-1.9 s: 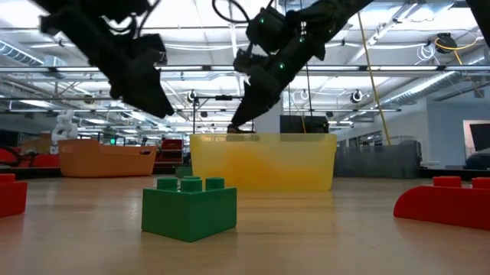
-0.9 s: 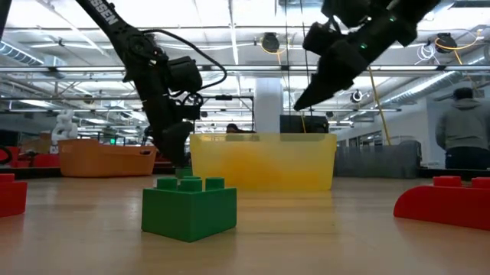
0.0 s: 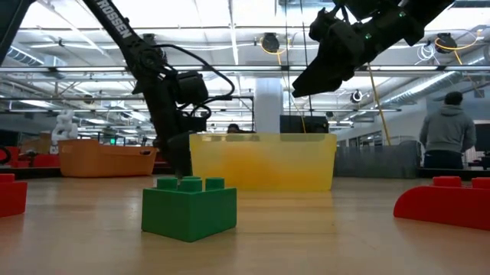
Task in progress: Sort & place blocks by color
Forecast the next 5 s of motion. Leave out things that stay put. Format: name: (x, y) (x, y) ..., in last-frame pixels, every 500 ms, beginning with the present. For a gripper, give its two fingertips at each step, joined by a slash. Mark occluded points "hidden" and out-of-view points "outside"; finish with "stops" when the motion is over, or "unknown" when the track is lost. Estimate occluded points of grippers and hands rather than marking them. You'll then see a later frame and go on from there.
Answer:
long green block: (184, 173) hidden (253, 75) (255, 71) (255, 70) (256, 72) (278, 92) (335, 115) (359, 140) hidden hidden
robot's left gripper: (181, 182)/(188, 185) (204, 166)/(207, 166) (244, 102)/(245, 96) (255, 77)/(254, 66) (256, 76)/(255, 64) (253, 81)/(253, 69) (247, 88)/(251, 74) (245, 51)/(241, 28) (239, 41)/(234, 15) (238, 48)/(235, 23) (247, 71)/(247, 53)
robot's right gripper: (295, 85)/(294, 93) (295, 87)/(294, 93) (286, 77)/(281, 72) (276, 69)/(268, 56) (271, 60)/(265, 50) (263, 66)/(261, 61) (282, 94)/(280, 88) (339, 109)/(340, 105) (355, 119)/(359, 114) (352, 120)/(358, 113) (360, 118)/(354, 123)

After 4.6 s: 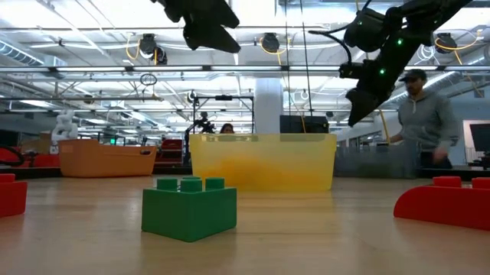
square green block: (189, 209) (189, 209) (189, 209) (189, 209) (193, 208) (215, 207) (243, 212) (255, 215) (266, 221) (258, 199) (198, 193)
robot's left gripper: (239, 52)/(237, 29) (247, 69)/(245, 49) (215, 68)/(194, 32) (203, 99)/(146, 43) (213, 193)/(159, 203) (211, 193)/(179, 202) (232, 175)/(194, 186) (257, 148)/(189, 139) (299, 179)/(264, 187) (248, 194)/(232, 216) (249, 100)/(235, 94)
robot's right gripper: (347, 121)/(354, 116) (367, 115)/(358, 121) (382, 76)/(357, 89) (442, 50)/(389, 75) (452, 60)/(394, 83) (436, 65)/(385, 83) (436, 66)/(385, 84) (436, 66)/(385, 84) (440, 78)/(391, 94) stops

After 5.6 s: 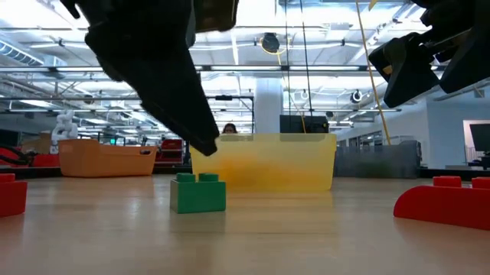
square green block: (198, 193) (198, 193) (247, 150) (279, 112) (311, 74) (333, 59) (341, 79) (348, 99) hidden hidden hidden
robot's left gripper: (213, 153)/(212, 140) (205, 209)/(206, 224) (249, 161)/(251, 157) (326, 79)/(331, 57) (336, 65)/(342, 41) (332, 75)/(340, 41) (330, 31)/(341, 2) (263, 45)/(270, 33) (255, 47)/(262, 35) (252, 58)/(260, 46) (253, 58)/(257, 43)
robot's right gripper: (443, 82)/(393, 98) (444, 86)/(394, 100) (401, 53)/(357, 59) (368, 44)/(333, 28) (335, 63)/(311, 45) (324, 60)/(318, 52) (330, 61)/(330, 57) (341, 102)/(343, 100) (351, 126)/(357, 123) (346, 130)/(356, 127) (367, 93)/(355, 106)

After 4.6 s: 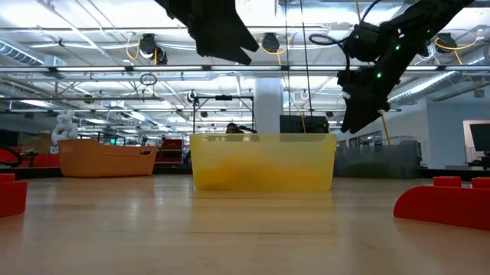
red block: hidden hidden hidden hidden hidden hidden (444, 137) (372, 71) (318, 20) (306, 9) (298, 4)
robot's left gripper: (251, 62)/(258, 49) (256, 53)/(260, 36) (258, 50)/(260, 37) (257, 59)/(262, 53) (256, 63)/(261, 59) (256, 62)/(262, 56) (249, 72)/(252, 67) (264, 50)/(268, 40) (282, 16)/(282, 6) (282, 29)/(288, 28) (287, 15)/(298, 7)
robot's right gripper: (341, 128)/(349, 129) (381, 88)/(366, 105) outside outside outside outside outside (338, 43)/(335, 51) (305, 30)/(302, 35) outside outside

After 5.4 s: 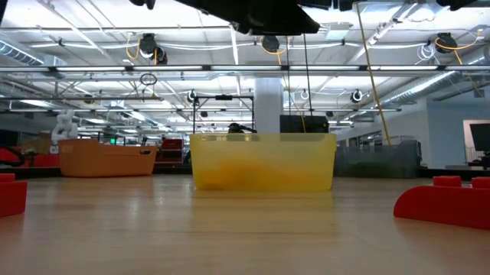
red block: hidden hidden (276, 21) (202, 66) (149, 108) (140, 143) hidden hidden hidden hidden hidden
red block: (8, 196) (8, 196) (8, 196) (8, 196) (8, 196) (8, 196) (8, 196) (8, 196) (8, 196) (8, 196) (15, 188)
robot's left gripper: (302, 29)/(317, 26) (296, 29)/(309, 27) (284, 44)/(293, 45) (212, 71)/(219, 73) (150, 117)/(158, 120) (127, 136)/(138, 141) (132, 134)/(148, 139) (138, 110)/(155, 102) (37, 82)/(62, 55) outside outside
robot's right gripper: outside (278, 5)/(282, 6) (281, 8)/(289, 9) outside outside outside (308, 3)/(318, 1) (312, 1)/outside outside (328, 1)/outside outside

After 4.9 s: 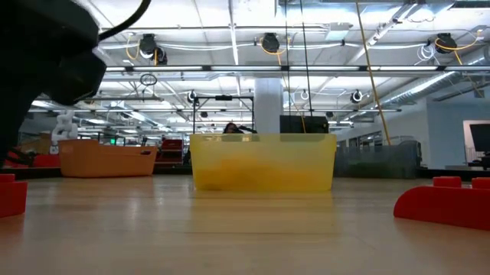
red block: (8, 196) (46, 160) (84, 125) (115, 96) hidden hidden hidden hidden hidden hidden hidden
robot's left gripper: outside outside (31, 156)/(39, 156) (113, 100)/(124, 101) (108, 112)/(119, 115) (116, 116)/(121, 117) (112, 103)/(119, 98) (27, 60)/(3, 37) outside outside outside

